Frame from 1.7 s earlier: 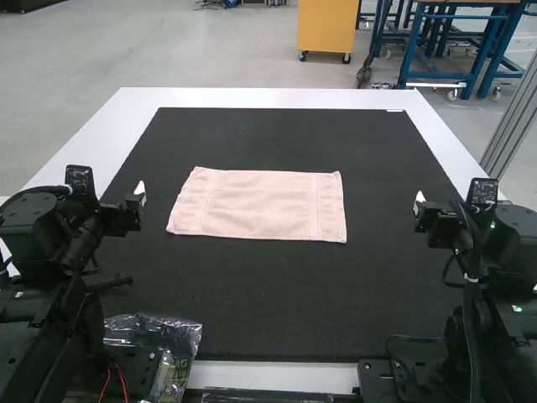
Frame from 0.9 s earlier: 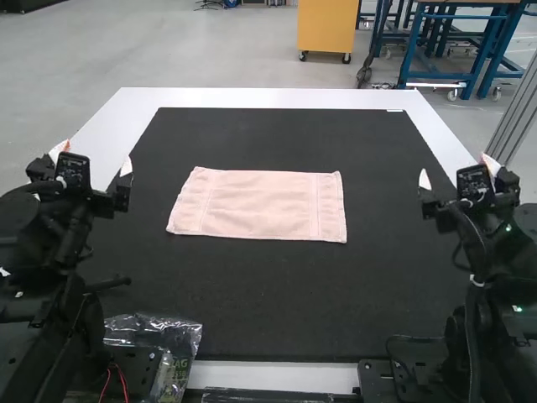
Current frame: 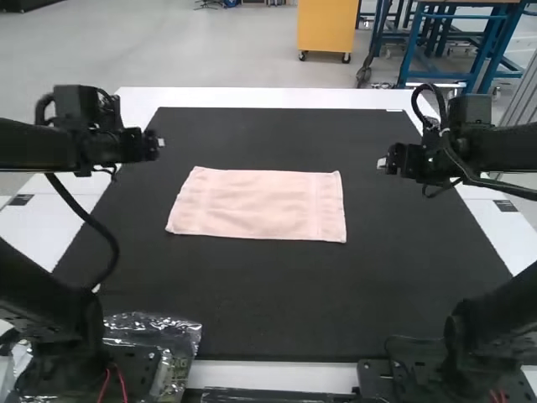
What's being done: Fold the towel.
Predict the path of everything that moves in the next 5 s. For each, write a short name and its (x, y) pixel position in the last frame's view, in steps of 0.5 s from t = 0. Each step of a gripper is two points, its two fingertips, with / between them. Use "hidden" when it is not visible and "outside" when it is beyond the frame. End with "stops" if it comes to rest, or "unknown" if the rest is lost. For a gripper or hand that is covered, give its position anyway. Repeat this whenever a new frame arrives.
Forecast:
pink towel: (260, 204) (260, 204) (260, 204) (260, 204) (260, 204) (259, 203) (261, 201) (260, 203) (260, 209) (260, 220) (260, 220)
robot's left gripper: (124, 149)/(160, 143) (151, 178)/(181, 173) (157, 182)/(186, 182) (166, 177)/(193, 178) (172, 180)/(198, 181) (185, 180)/(185, 180) (186, 176)/(186, 176) (174, 171)/(174, 171) (169, 183)/(169, 183) (168, 208)/(168, 208) (137, 209)/(168, 208)
robot's right gripper: (379, 163)/(412, 165) (341, 175)/(370, 174) (329, 175)/(356, 174) (326, 186)/(353, 185) (325, 183)/(351, 181) (335, 183)/(335, 183) (338, 169)/(338, 169) (349, 173)/(349, 173) (355, 184)/(355, 184) (355, 212)/(360, 212) (343, 216)/(371, 214)

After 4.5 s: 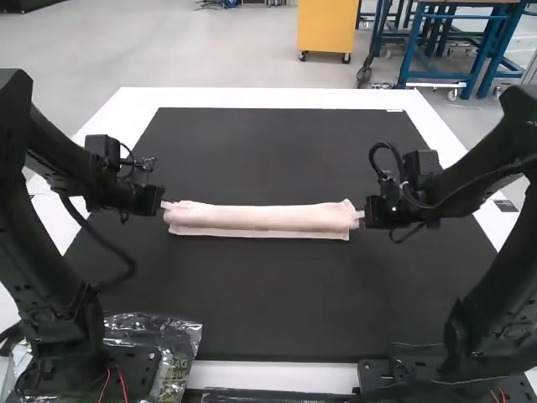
pink towel: (260, 220) (260, 220) (259, 221) (259, 220) (272, 216) (273, 215) (257, 216) (249, 216) stops
robot's left gripper: (168, 208)/(168, 208) (137, 209)/(168, 208) (137, 200)/(168, 197) (138, 196)/(168, 192) (138, 194)/(168, 190) (137, 190)/(168, 188) (139, 198)/(169, 196) (133, 197)/(164, 195) (115, 191)/(147, 186) (118, 193)/(150, 187) (123, 192)/(154, 186)
robot's right gripper: (355, 212)/(360, 212) (343, 216)/(371, 214) (330, 222)/(357, 219) (334, 221)/(334, 221) (370, 194)/(370, 194) (305, 198)/(305, 198) (254, 199)/(254, 199) (217, 206)/(223, 204) (193, 162)/(195, 162) (221, 191)/(221, 191) (231, 215)/(231, 215)

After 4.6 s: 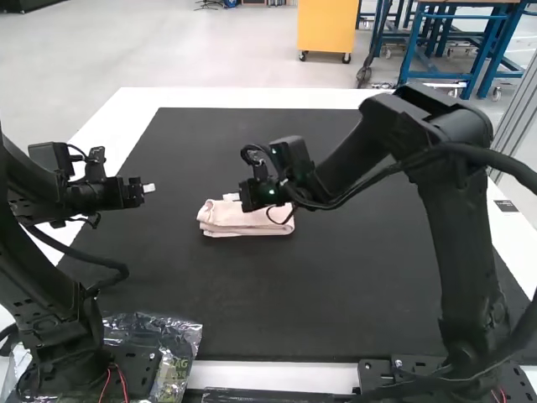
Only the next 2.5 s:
robot's left gripper: (119, 193)/(151, 187) (122, 189)/(153, 183) (127, 144)/(158, 136) (114, 29)/(153, 21) outside outside
robot's right gripper: (225, 194)/(225, 194) (231, 216)/(231, 216) (252, 123)/(255, 123) outside outside outside

